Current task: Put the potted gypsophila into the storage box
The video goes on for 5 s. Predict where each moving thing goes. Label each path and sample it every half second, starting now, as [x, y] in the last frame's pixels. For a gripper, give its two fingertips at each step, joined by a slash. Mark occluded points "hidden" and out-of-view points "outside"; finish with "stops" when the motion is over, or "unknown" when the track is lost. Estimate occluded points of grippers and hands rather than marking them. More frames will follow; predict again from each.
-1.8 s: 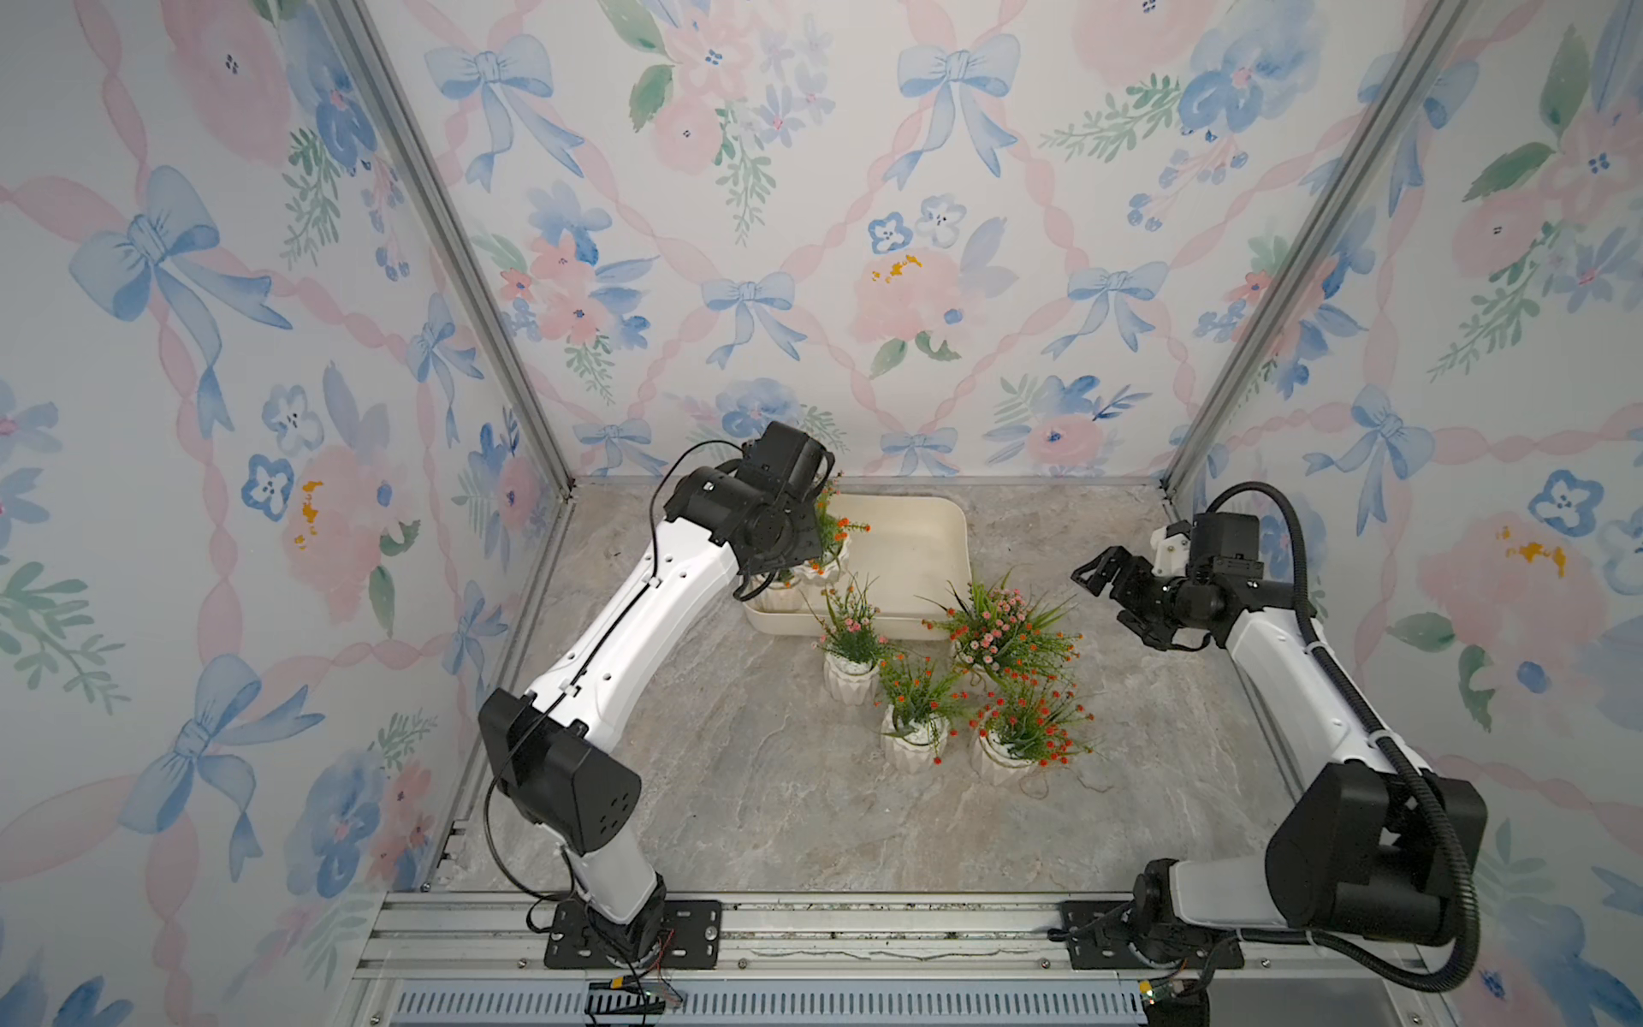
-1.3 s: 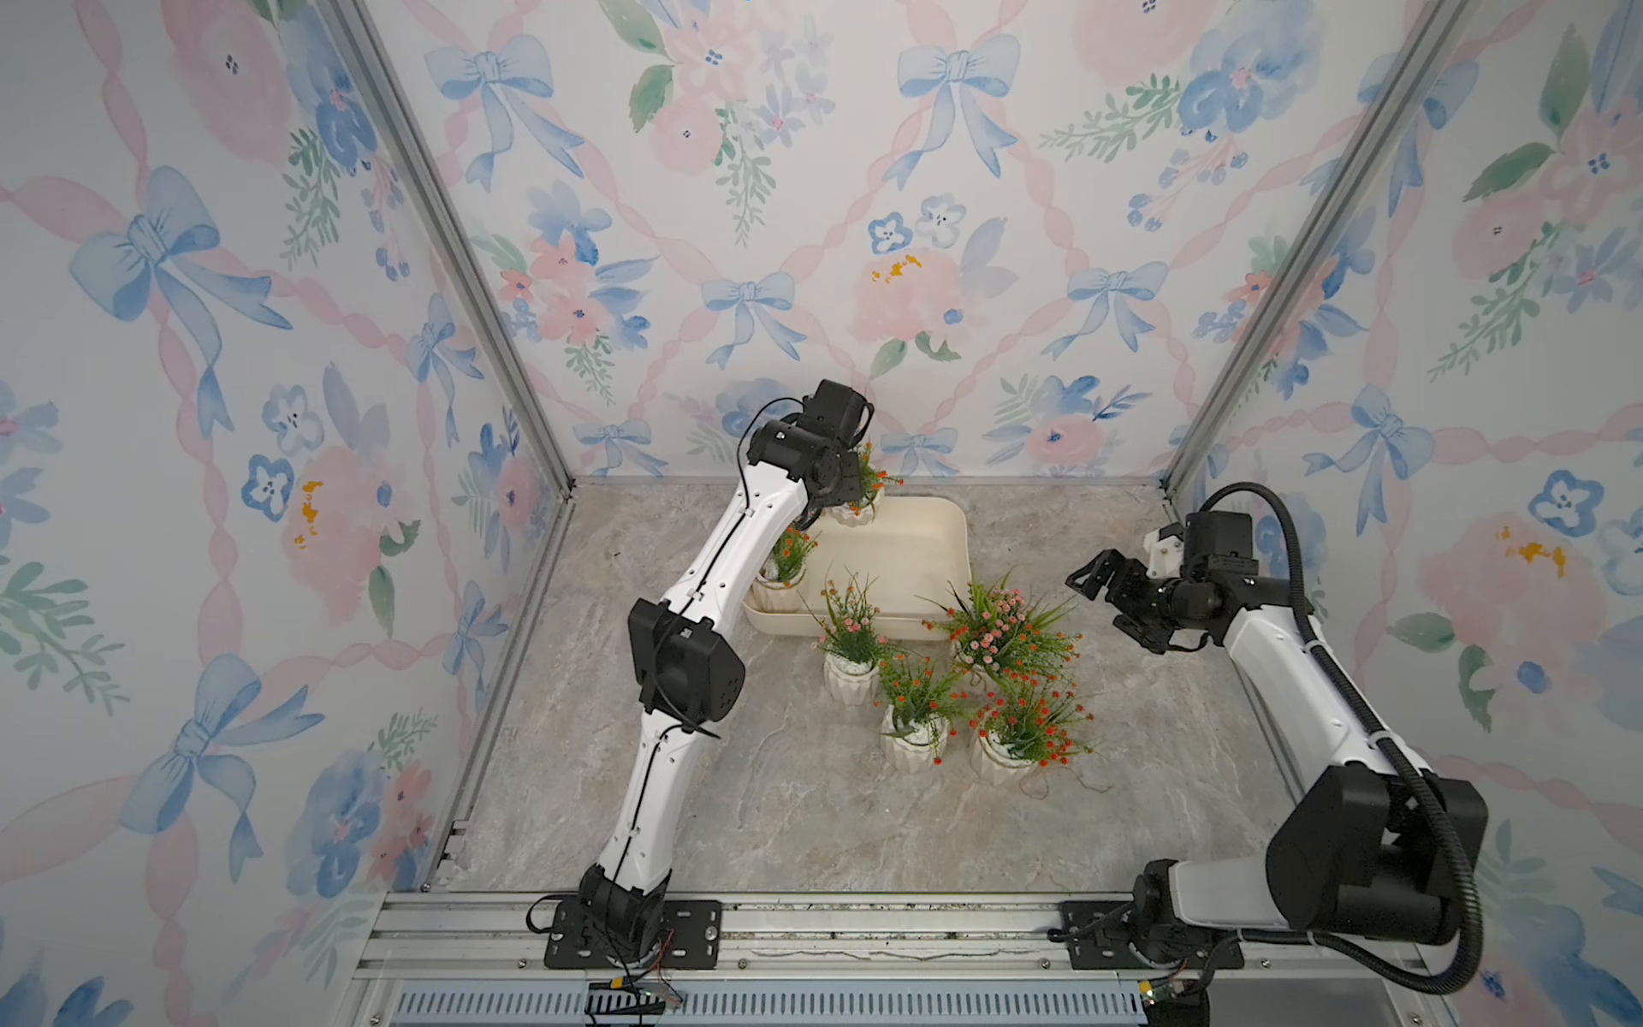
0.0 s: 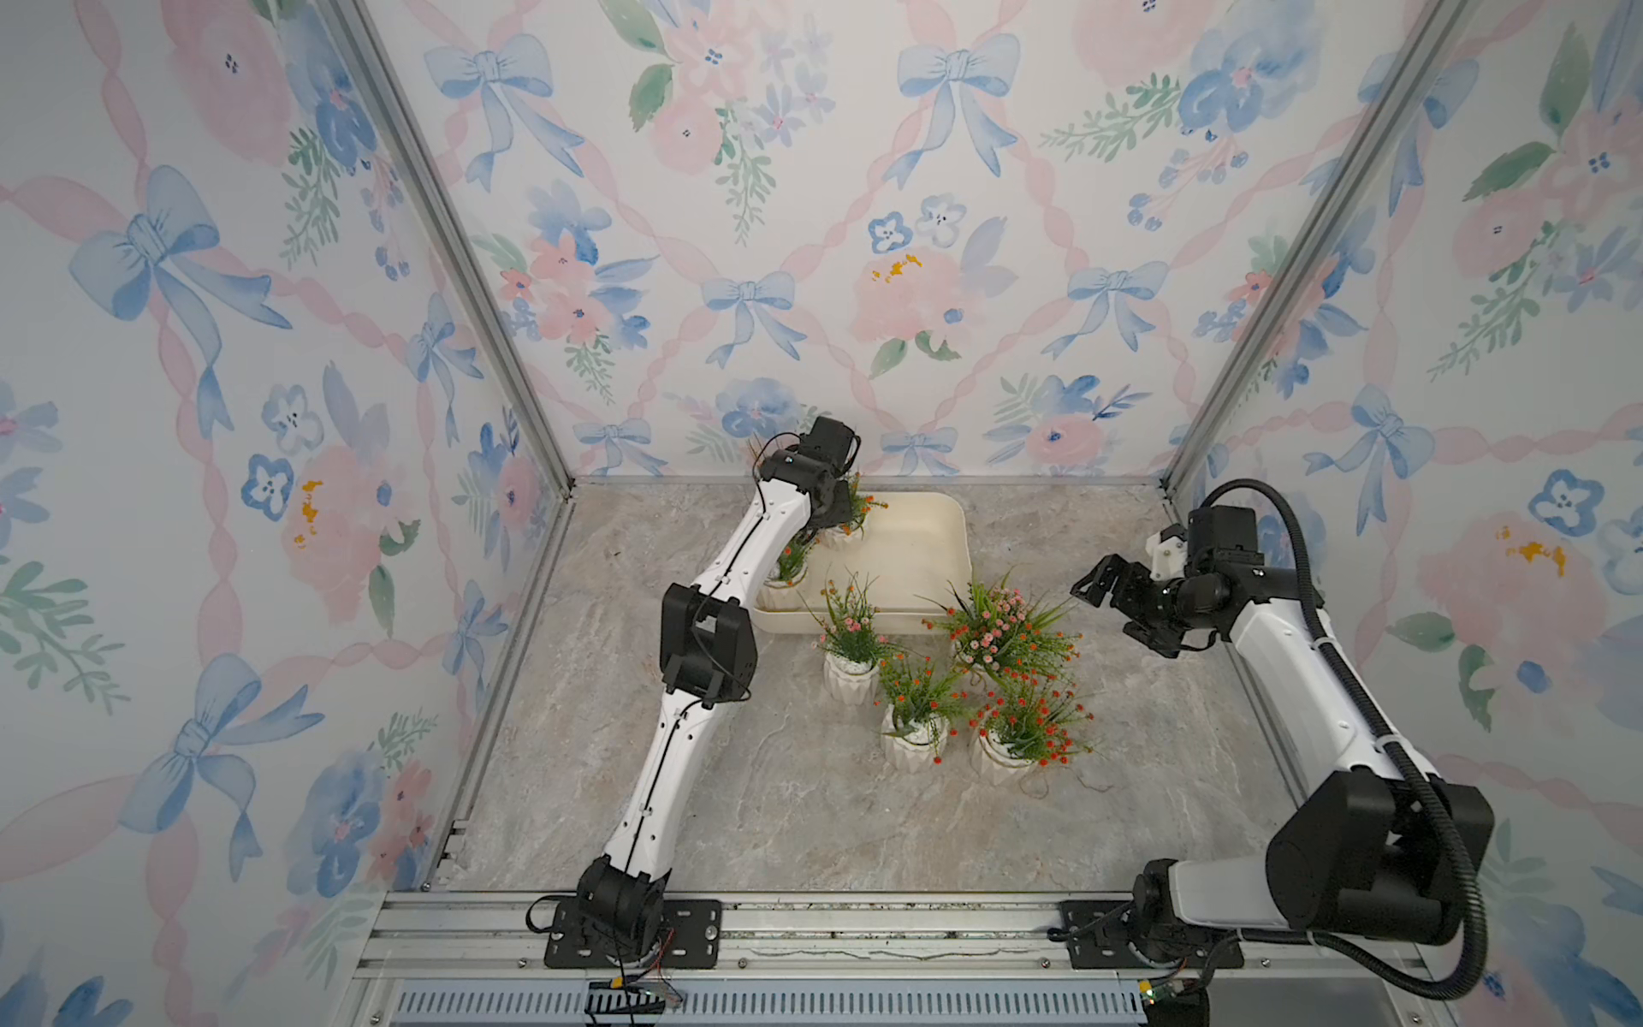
robot's left gripper: [822, 515]/[825, 515] [816, 517]/[820, 517] [809, 507]/[828, 503] [799, 500]/[837, 491] [799, 452]/[855, 439] [746, 466]/[817, 455] [706, 663]/[776, 649] [755, 713]/[809, 685] [789, 699]/[838, 672] [806, 696]/[850, 674] [813, 690]/[851, 671]
robot's right gripper: [1072, 591]/[1122, 628] [1072, 591]/[1122, 628] [1072, 591]/[1122, 628] [1072, 591]/[1122, 628] [1068, 592]/[1118, 628] [1035, 576]/[1088, 605] [935, 536]/[991, 549] [902, 553]/[957, 562] [924, 567]/[980, 578] [972, 571]/[1027, 588] [982, 577]/[1037, 596]

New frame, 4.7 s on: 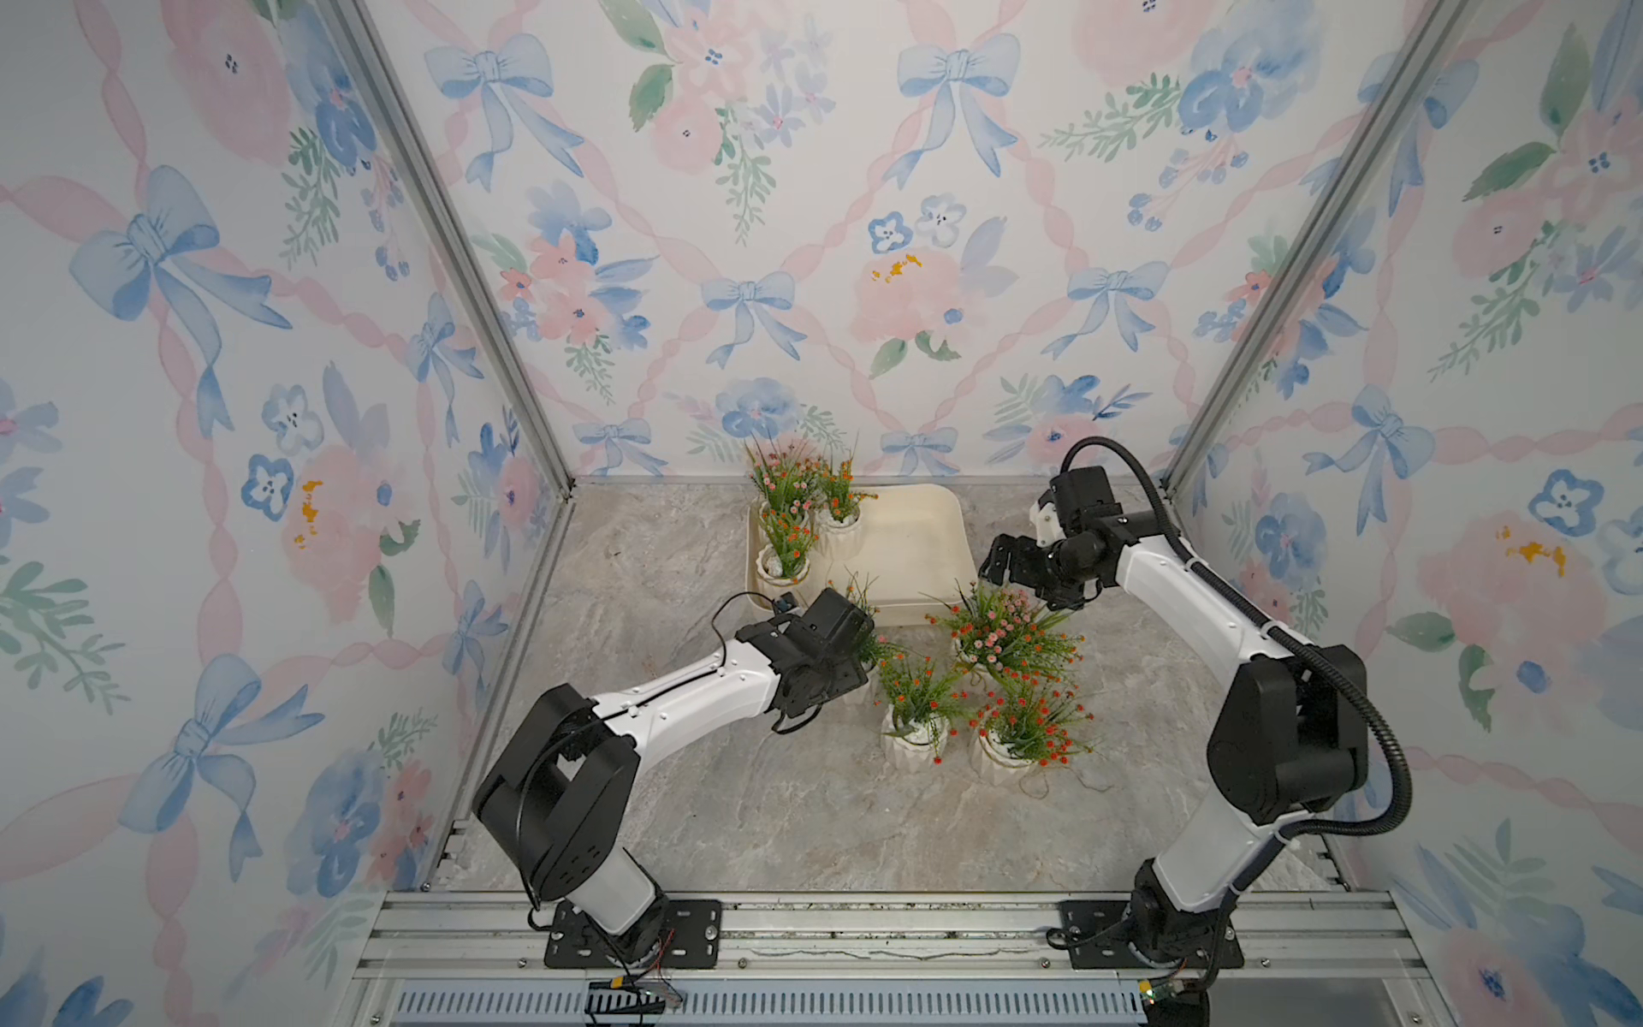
white pot with sparse pink flowers: [850, 642] [850, 642] [850, 642] [850, 642] [850, 647] [842, 662] [837, 668] [831, 646] [841, 593] [855, 540] [861, 527]
robot's left gripper: [809, 693]/[852, 671] [816, 687]/[848, 670] [811, 678]/[834, 666] [817, 674]/[834, 667] [819, 672]/[836, 667] [817, 672]/[823, 670] [811, 675]/[815, 674] [806, 657]/[810, 656] [811, 589]/[815, 588] [830, 548]/[833, 548] [834, 530]/[837, 529]
robot's right gripper: [981, 573]/[1035, 592] [987, 579]/[1042, 598] [989, 583]/[1043, 602] [991, 586]/[1046, 605] [995, 589]/[1049, 609] [999, 596]/[1052, 618] [1000, 594]/[1052, 617] [1003, 593]/[1054, 615] [1005, 591]/[1057, 614] stops

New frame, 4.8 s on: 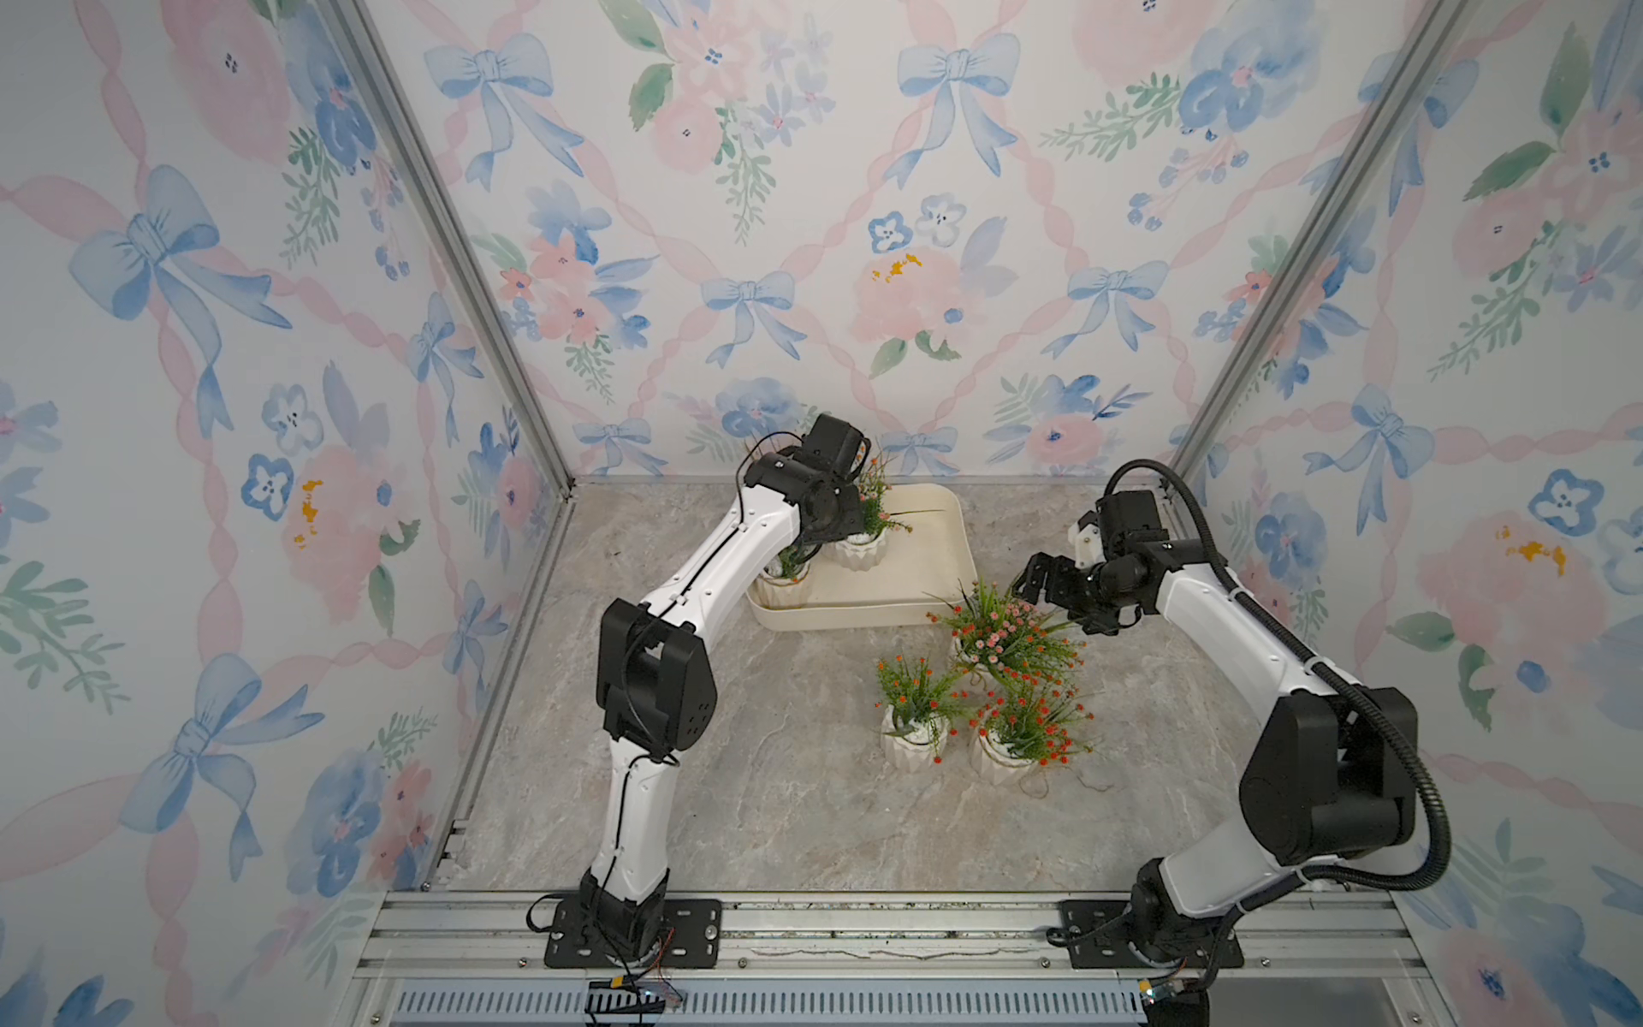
white pot with sparse pink flowers: [863, 526] [857, 529] [855, 534] [848, 543] stops
robot's left gripper: [835, 528]/[839, 527] [831, 535]/[835, 535] [832, 538]/[836, 538] [820, 553]/[823, 552] [818, 555]/[821, 554] [820, 559]/[823, 559] [819, 559]/[824, 558] [813, 555]/[829, 552] [801, 531]/[837, 523] [758, 521]/[823, 506] [761, 685]/[826, 673]
robot's right gripper: [1014, 592]/[1068, 615] [1016, 590]/[1071, 613] [1017, 592]/[1072, 615] [1017, 592]/[1072, 615] [1017, 592]/[1073, 615] [1018, 592]/[1073, 615] [1019, 593]/[1074, 617] [1019, 593]/[1074, 617] [1019, 593]/[1074, 616] [1017, 541]/[1074, 560] [973, 548]/[1030, 562]

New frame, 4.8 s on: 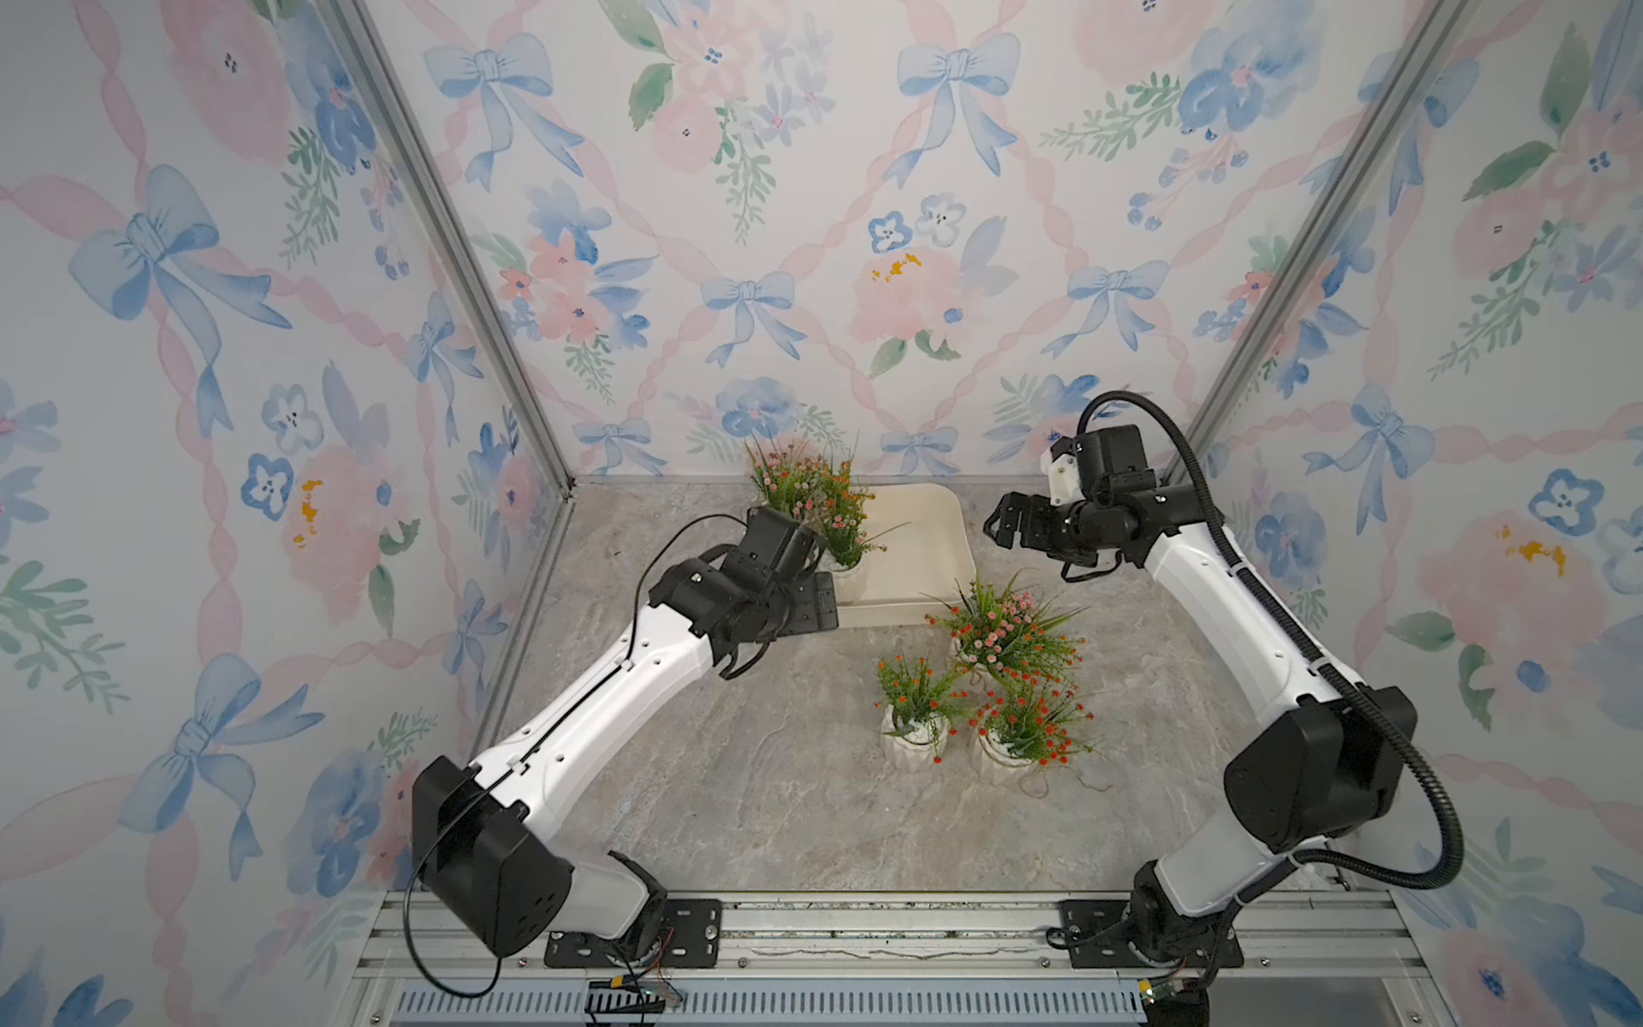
white pot with green leaves and few red flowers: [916, 709] [916, 709] [916, 709] [916, 709] [916, 709] [916, 709] [916, 709] [916, 712] [913, 721] [904, 719] [905, 634]
robot's left gripper: [758, 614]/[826, 603] [774, 749]/[834, 739] [816, 741]/[875, 734] [841, 728]/[898, 720] [853, 731]/[898, 725] [859, 731]/[895, 727] [866, 730]/[897, 727] [879, 727]/[895, 726] [878, 726]/[886, 725] [876, 725]/[881, 724] [869, 629]/[874, 629]
robot's right gripper: [985, 529]/[1042, 543] [975, 569]/[1033, 585] [1023, 583]/[1081, 604] [1042, 609]/[1099, 634] [1051, 612]/[1108, 638] [1064, 598]/[1121, 624] [1069, 598]/[1126, 625] [1070, 599]/[1127, 627] stops

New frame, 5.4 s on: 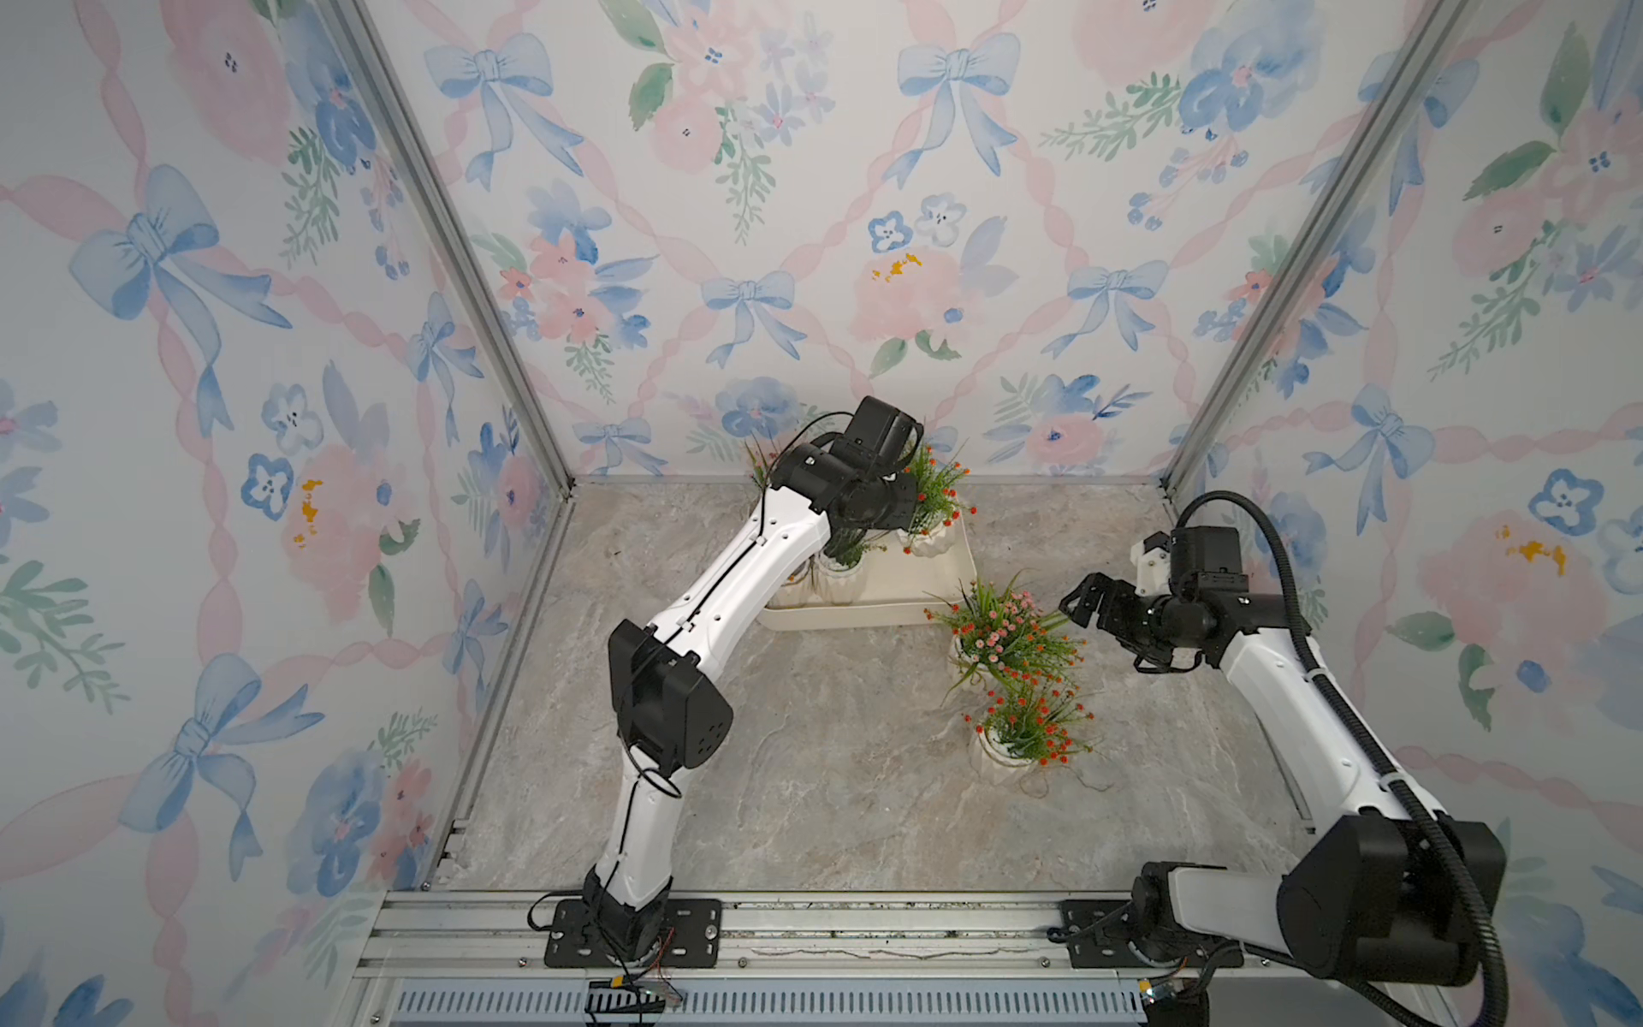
white pot with green leaves and few red flowers: [929, 508] [919, 503] [909, 498] [900, 498] stops
robot's left gripper: [894, 509]/[899, 509] [889, 502]/[894, 502] [882, 493]/[886, 493] [876, 491]/[880, 491] [867, 507]/[872, 507] [867, 505]/[871, 506] [855, 489]/[871, 489] [842, 481]/[891, 481] [815, 421]/[886, 421] [760, 517]/[830, 518] [745, 541]/[813, 539]
robot's right gripper: [1063, 606]/[1117, 635] [1063, 601]/[1118, 630] [1063, 603]/[1118, 633] [1063, 604]/[1118, 634] [1063, 604]/[1118, 634] [1063, 604]/[1118, 634] [1063, 605]/[1117, 635] [1073, 609]/[1130, 642] [1130, 652]/[1194, 698] [1089, 726]/[1158, 766] [1045, 728]/[1114, 753]

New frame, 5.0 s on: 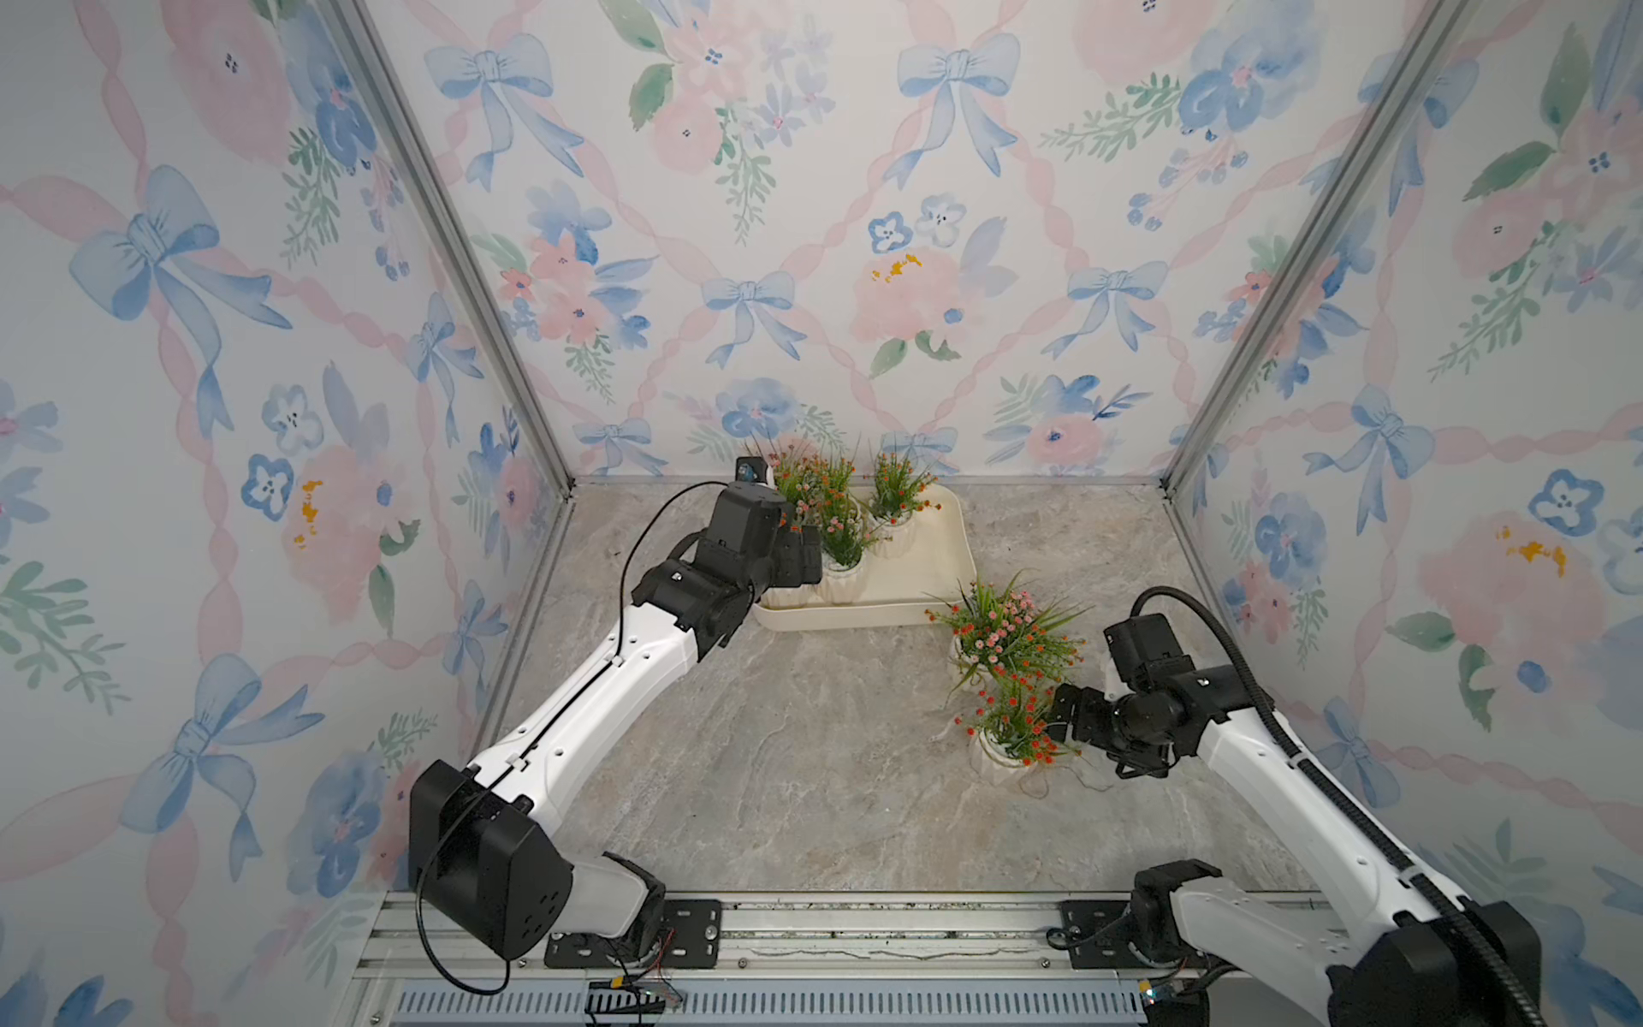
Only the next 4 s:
robot's right gripper: [1045, 728]/[1114, 753] [1030, 730]/[1087, 748] [1030, 732]/[1069, 743] [1027, 732]/[1058, 740] [1027, 732]/[1056, 739] [1027, 731]/[1054, 738] stops

